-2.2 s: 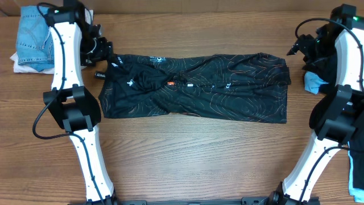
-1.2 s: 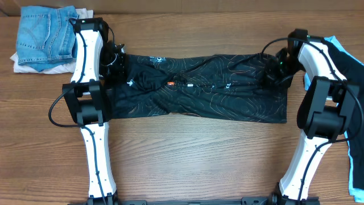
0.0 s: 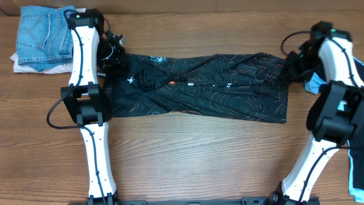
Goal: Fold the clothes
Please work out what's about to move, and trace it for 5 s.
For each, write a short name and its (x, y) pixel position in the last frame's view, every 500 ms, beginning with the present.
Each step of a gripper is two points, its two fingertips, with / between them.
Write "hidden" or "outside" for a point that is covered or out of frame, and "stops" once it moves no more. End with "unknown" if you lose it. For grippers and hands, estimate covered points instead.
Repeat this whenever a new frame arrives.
robot's left gripper: (120, 72)/(131, 70) (119, 70)/(141, 68) (119, 70)/(141, 68) (119, 70)/(141, 69) (119, 70)/(141, 69) (119, 54)/(141, 53) (119, 45)/(144, 45) (119, 45)/(144, 44) (116, 46)/(141, 44) (107, 47)/(133, 44) (107, 47)/(133, 44)
robot's right gripper: (280, 74)/(289, 79) (298, 76)/(314, 88) (288, 82)/(305, 95) (283, 82)/(301, 95) (282, 81)/(300, 94) (281, 79)/(298, 94) (281, 78)/(300, 91) (279, 77)/(298, 87) (279, 76)/(297, 85) (277, 79)/(294, 88) (276, 80)/(293, 89)

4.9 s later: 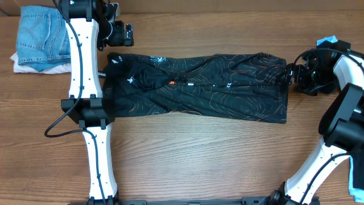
robot's right gripper: (276, 80)/(293, 89) (270, 80)/(285, 88) (268, 87)/(269, 88) (273, 83)/(273, 83) (266, 81)/(266, 81) (255, 84)/(255, 84) (280, 86)/(280, 86) (286, 83)/(286, 83) (279, 77)/(279, 77) (228, 78)/(232, 78) (220, 75)/(241, 75)

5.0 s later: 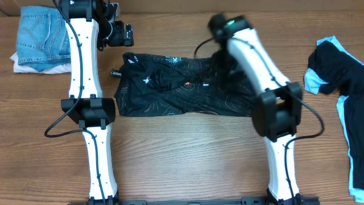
robot's right gripper: (220, 75)/(241, 75) (253, 54)/(271, 60) (232, 67)/(246, 72) (238, 68)/(238, 68) (205, 63)/(212, 65) (226, 67)/(246, 73) (239, 80)/(254, 82) (240, 84)/(242, 84) (226, 94)/(226, 94) (206, 99)/(213, 100) (221, 74)/(231, 76)

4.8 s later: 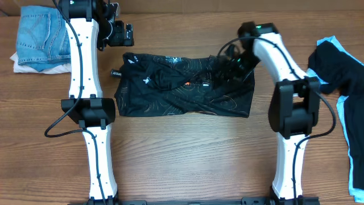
robot's right gripper: (218, 84)/(228, 86) (220, 72)/(226, 73) (213, 83)/(222, 85) (202, 91)/(205, 91) (213, 84)/(222, 86) (204, 94)/(218, 95) (213, 103)/(213, 103) (202, 103)/(207, 104) (195, 74)/(212, 78) (205, 57)/(222, 61) (195, 64)/(212, 68)

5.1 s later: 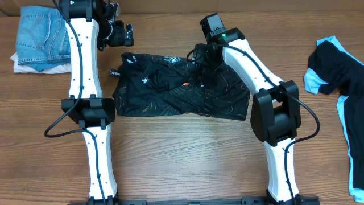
black patterned shirt: (182, 87) (182, 87) (182, 87) (182, 87) (182, 87) (182, 87) (182, 87) (184, 87) (193, 87) (206, 87) (213, 87)
robot's right gripper: (196, 62)/(212, 66) (201, 64)/(211, 67) (206, 64)/(207, 64) (200, 57)/(207, 59) (208, 49)/(220, 56) (249, 62)/(272, 70) (242, 83)/(259, 89) (233, 86)/(241, 90) (235, 92)/(235, 92) (269, 92)/(270, 92) (259, 78)/(259, 78)

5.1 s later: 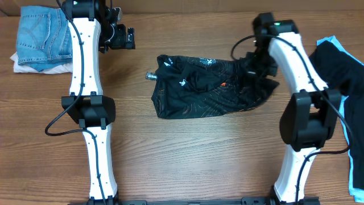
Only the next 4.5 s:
black patterned shirt: (212, 87) (202, 88) (198, 88) stops
robot's right gripper: (253, 78)/(253, 78) (213, 80)/(218, 81) (209, 78)/(226, 79) (235, 71)/(252, 78) (225, 69)/(239, 75) (224, 61)/(224, 61) (205, 63)/(223, 69) (228, 67)/(248, 71) (225, 83)/(242, 79) (229, 81)/(229, 81)

